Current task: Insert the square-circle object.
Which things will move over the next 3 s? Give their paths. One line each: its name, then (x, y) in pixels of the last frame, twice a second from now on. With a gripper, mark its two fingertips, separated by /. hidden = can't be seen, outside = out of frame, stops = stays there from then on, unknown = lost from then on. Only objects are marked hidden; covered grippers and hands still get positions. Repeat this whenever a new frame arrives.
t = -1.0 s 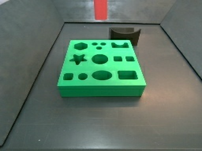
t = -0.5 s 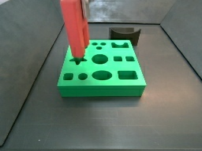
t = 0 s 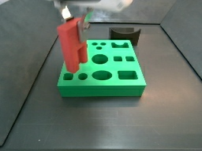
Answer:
red square-circle peg: (73, 44) (71, 50) (69, 55) (70, 59) (71, 62) (70, 67) (70, 72)
white robot gripper: (82, 42)/(71, 36) (79, 49)/(72, 43) (75, 57)/(73, 50) (74, 62)/(74, 56) (74, 66)/(74, 59) (72, 71)/(73, 65) (72, 78)/(72, 71)

